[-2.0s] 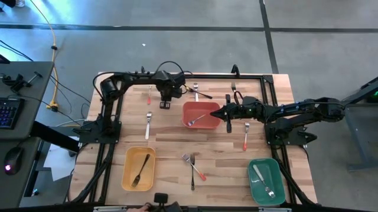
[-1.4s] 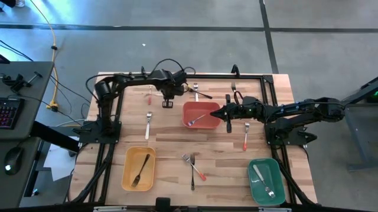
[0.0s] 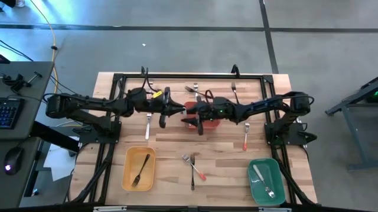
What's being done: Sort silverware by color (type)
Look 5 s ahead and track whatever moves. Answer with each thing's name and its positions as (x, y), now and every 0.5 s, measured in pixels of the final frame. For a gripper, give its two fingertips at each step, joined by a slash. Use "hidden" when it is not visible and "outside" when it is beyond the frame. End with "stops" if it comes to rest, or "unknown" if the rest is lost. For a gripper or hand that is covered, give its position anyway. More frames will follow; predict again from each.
white-handled fork: (184, 111) (186, 116) (220, 142) (257, 171) (267, 177) stops
orange-handled fork: (194, 167) (194, 167) (194, 167) (194, 167) (194, 167) (194, 167) (194, 167) (194, 167) (194, 167) (196, 164) (198, 143)
robot's left gripper: (186, 108)/(186, 109) (186, 111)/(185, 116) (178, 111)/(178, 116) (177, 111)/(176, 116) (176, 108)/(176, 112) stops
robot's right gripper: (181, 120)/(181, 114) (184, 123)/(184, 122) (211, 147)/(212, 147) (256, 170)/(256, 170) (260, 177)/(261, 176) (258, 171)/(262, 168) (215, 161)/(215, 160) (196, 169)/(199, 164) (197, 168)/(199, 164) (200, 164)/(200, 164) (203, 144)/(203, 144)

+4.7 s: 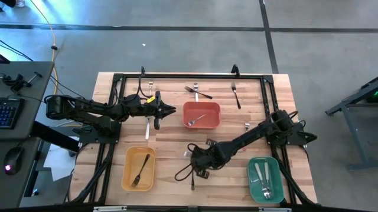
orange-handled fork: (197, 162) (198, 130) (200, 117) stops
robot's right gripper: (201, 159)/(201, 159) (204, 130)/(204, 130) (202, 113)/(202, 113) (202, 114)/(202, 114) (200, 115)/(200, 115) (201, 113)/(201, 111) (205, 98)/(205, 98) (203, 96)/(203, 96) (201, 100)/(203, 96) (204, 99)/(205, 97) (203, 95)/(204, 91)

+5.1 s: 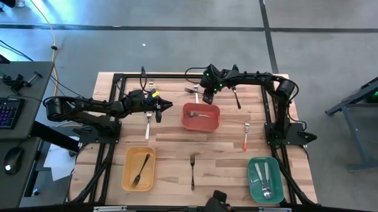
robot's right gripper: (203, 95)/(204, 91) (203, 98)/(204, 95) (205, 93)/(205, 93) (202, 97)/(202, 96) (200, 99)/(201, 97) (202, 96)/(202, 96) (200, 98)/(201, 96) (201, 101)/(202, 98) (201, 101)/(201, 101) (199, 110)/(199, 110) (200, 100)/(202, 96)

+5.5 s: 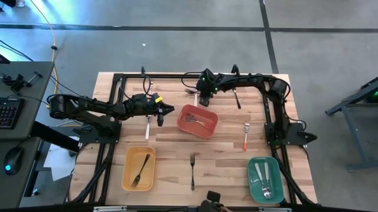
black fork: (199, 93) (200, 92) (201, 91) (195, 98) (193, 104) (193, 104) (192, 105) (188, 109) (171, 131) (153, 155) (145, 162)
robot's left gripper: (174, 108)/(175, 109) (174, 108)/(175, 109) (176, 108)/(176, 110) (181, 101)/(181, 105) (192, 98)/(192, 105) (193, 98)/(193, 105) (195, 102)/(194, 105) (193, 105)/(193, 105) (177, 124)/(177, 124) (156, 159)/(156, 159) (146, 162)/(146, 162)
robot's right gripper: (199, 97)/(200, 94) (202, 95)/(202, 95) (200, 92)/(200, 92) (194, 100)/(194, 100) (193, 106)/(193, 106) (193, 105)/(193, 105) (193, 106)/(193, 106) (192, 107)/(193, 103) (194, 109)/(194, 109) (195, 111)/(195, 110) (195, 112)/(195, 112)

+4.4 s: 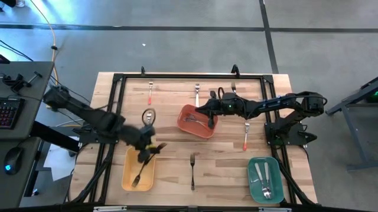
black fork: (155, 153) (147, 161) (143, 167) (145, 170) stops
robot's left gripper: (159, 152)/(159, 152) (147, 162)/(147, 162) (144, 163)/(145, 164) (155, 149)/(155, 150) (175, 125)/(175, 125) (176, 113)/(176, 113) (168, 106)/(168, 106) (166, 99)/(166, 99) (164, 92)/(164, 92) stops
robot's right gripper: (195, 110)/(195, 110) (195, 112)/(195, 112) (195, 112)/(195, 112) (195, 110)/(195, 110) (198, 97)/(198, 97) (202, 83)/(202, 83) (203, 82)/(203, 82) (199, 91)/(203, 89) (196, 94)/(200, 93) (202, 100)/(206, 99) (199, 97)/(203, 95)

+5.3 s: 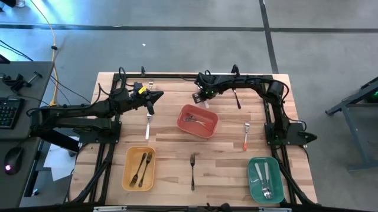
white-handled fork: (203, 97) (209, 97) (224, 119) (242, 147) (260, 175) (259, 177) (258, 176) (260, 183) stops
robot's left gripper: (164, 92)/(164, 92) (163, 91)/(163, 91) (161, 88)/(161, 88) (160, 88)/(160, 88) (163, 90)/(163, 90) (163, 90)/(163, 90) (164, 91)/(164, 91) (164, 91)/(164, 91) (164, 94)/(164, 94) (160, 106)/(160, 106) (153, 104)/(155, 104)
robot's right gripper: (203, 99)/(206, 97) (208, 98)/(208, 98) (221, 112)/(222, 112) (251, 155)/(251, 155) (264, 173)/(264, 173) (265, 172)/(265, 172) (262, 177)/(262, 177) (266, 179)/(266, 179) (258, 184)/(263, 182) (245, 164)/(246, 164) (223, 134)/(223, 134)

